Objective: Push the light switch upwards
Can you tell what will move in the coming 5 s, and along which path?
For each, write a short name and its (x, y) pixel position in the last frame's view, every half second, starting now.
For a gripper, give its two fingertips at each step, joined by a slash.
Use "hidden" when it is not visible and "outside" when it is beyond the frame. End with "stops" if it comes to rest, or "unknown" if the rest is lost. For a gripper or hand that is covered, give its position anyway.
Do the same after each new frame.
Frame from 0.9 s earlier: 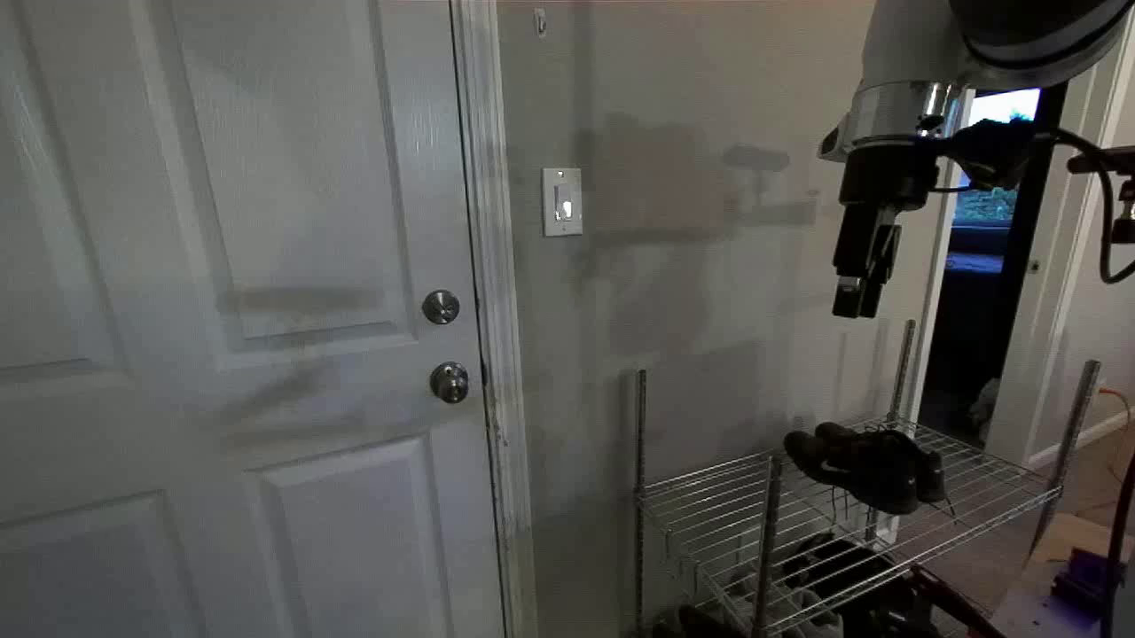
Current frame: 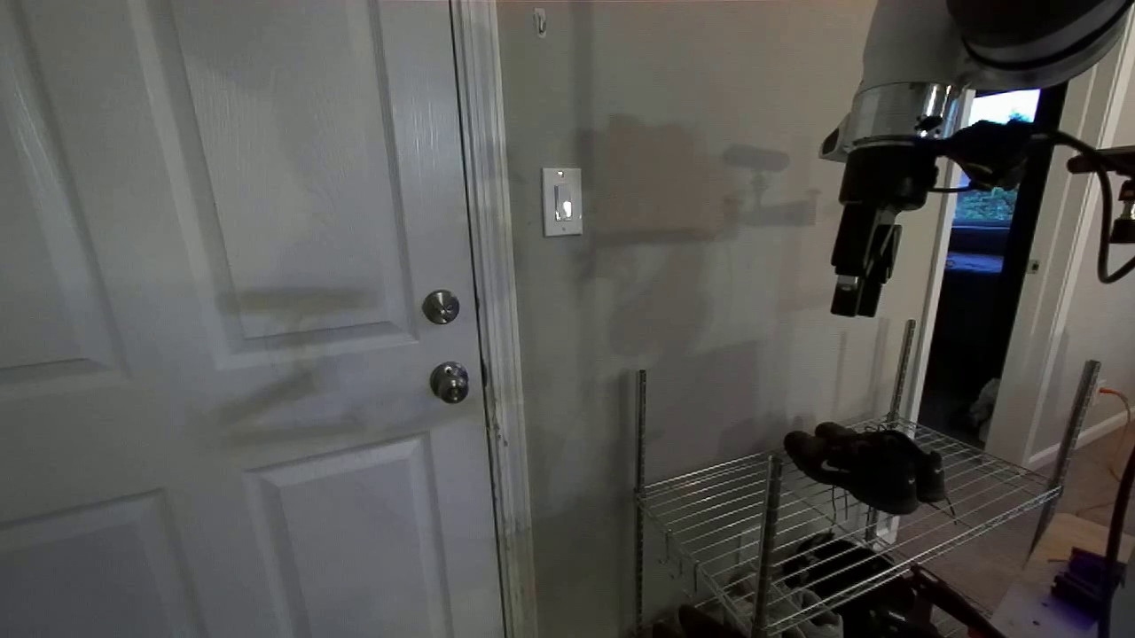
gripper: (864, 316)/(843, 316) (816, 303)/(798, 306) (745, 281)/(739, 284) (701, 247)/(700, 249) (672, 221)/(670, 222) (670, 221)/(669, 222) (670, 221)/(668, 223) (635, 206)/(634, 207) (613, 198)/(611, 199) (591, 186)/(590, 187) (569, 191)/(567, 192)

